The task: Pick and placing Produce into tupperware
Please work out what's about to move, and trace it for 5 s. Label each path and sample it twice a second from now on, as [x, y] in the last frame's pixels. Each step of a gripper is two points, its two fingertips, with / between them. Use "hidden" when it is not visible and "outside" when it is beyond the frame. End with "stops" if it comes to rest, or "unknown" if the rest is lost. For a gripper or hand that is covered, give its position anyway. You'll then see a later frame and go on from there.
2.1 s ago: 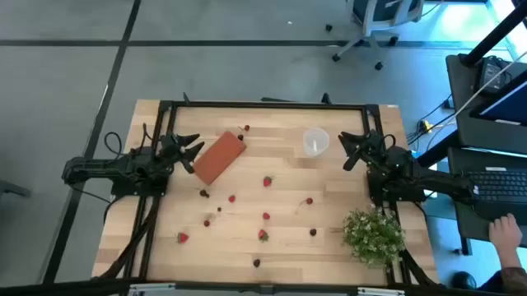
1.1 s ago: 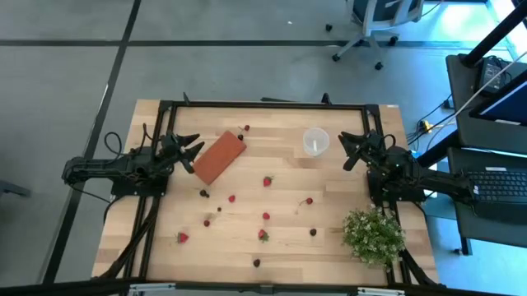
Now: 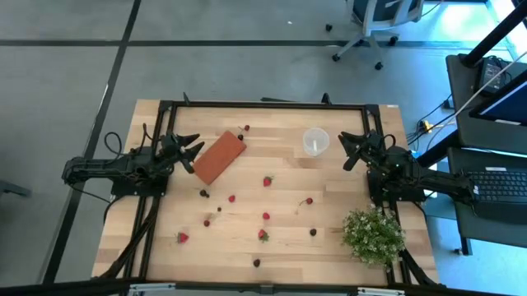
robot's right gripper: [339, 135]/[341, 132] [340, 135]/[342, 131] [340, 134]/[342, 131] [341, 133]/[344, 129] [334, 142]/[337, 132] [311, 183]/[310, 172] [309, 202]/[306, 192] [310, 204]/[308, 194] [310, 206]/[308, 196] [310, 205]/[308, 198] [310, 199]/[309, 195]

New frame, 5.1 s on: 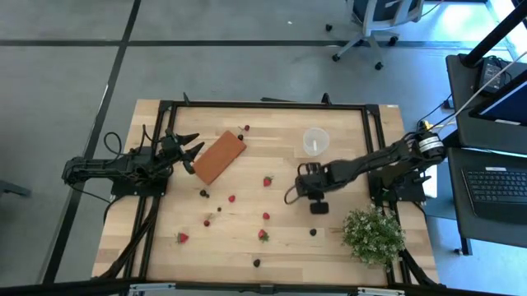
robot's right gripper: [308, 192]/[308, 188] [309, 142]/[311, 139] [315, 137]/[317, 135] [316, 140]/[318, 137] [314, 143]/[317, 140] [314, 143]/[317, 140] [314, 144]/[318, 139] [312, 141]/[317, 134] [308, 169]/[308, 160] [307, 202]/[301, 194] [304, 223]/[297, 216]

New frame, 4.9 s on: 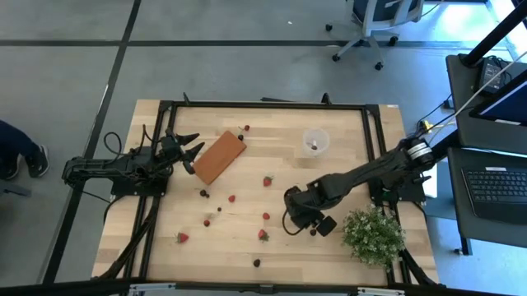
robot's right gripper: [305, 223]/[298, 215] [307, 233]/[299, 227] [314, 239]/[307, 233] [317, 236]/[311, 231] [314, 221]/[310, 216] [305, 163]/[306, 158] [313, 139]/[317, 135] [312, 142]/[316, 139] stops

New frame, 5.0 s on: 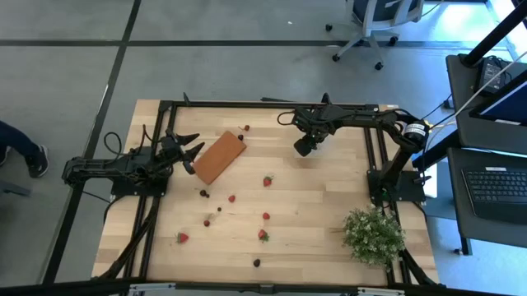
strawberry: [268, 181] [268, 181] [268, 181] [268, 181] [268, 181] [268, 181] [268, 181] [267, 181] [267, 182] [264, 172] [262, 164]
robot's right gripper: [310, 143]/[314, 139] [309, 144]/[316, 138] [299, 130]/[307, 122] [272, 158]/[269, 146] [272, 181]/[268, 171] [272, 184]/[267, 173] [273, 180]/[269, 172] [272, 178]/[270, 174] [272, 181]/[271, 179] [272, 177]/[272, 177] [273, 155]/[273, 155]

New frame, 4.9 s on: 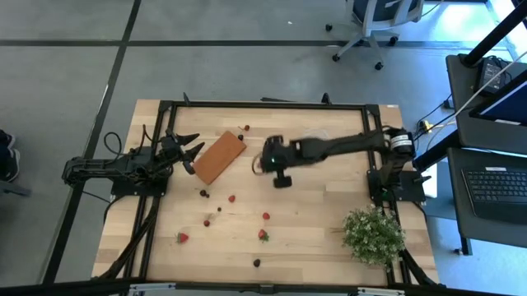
strawberry: [262, 164] hidden hidden hidden hidden hidden [312, 146] hidden [312, 146] stops
robot's right gripper: [268, 163]/[268, 162] [310, 133]/[310, 133] [324, 139]/[324, 139] [319, 146]/[319, 146] [318, 146]/[318, 145] [318, 147]/[319, 144] [304, 131]/[307, 127] [256, 160]/[257, 154] [259, 190]/[259, 183] [265, 212]/[262, 196] [265, 220]/[261, 205]

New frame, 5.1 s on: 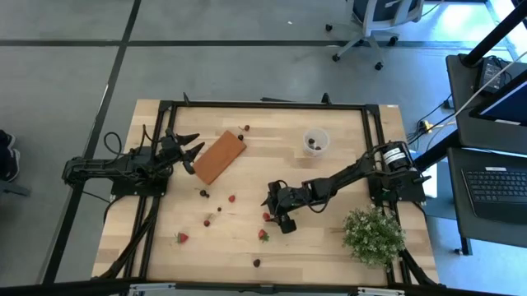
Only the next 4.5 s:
red raspberry: [266, 216] [266, 216] [266, 213] [271, 186] [296, 136] hidden hidden hidden hidden [316, 145]
robot's right gripper: [266, 221]/[261, 206] [267, 221]/[263, 210] [266, 218]/[264, 213] [264, 192]/[263, 187] [302, 131]/[305, 128] [320, 127]/[324, 124] [314, 140]/[317, 137] [312, 145]/[315, 142] stops

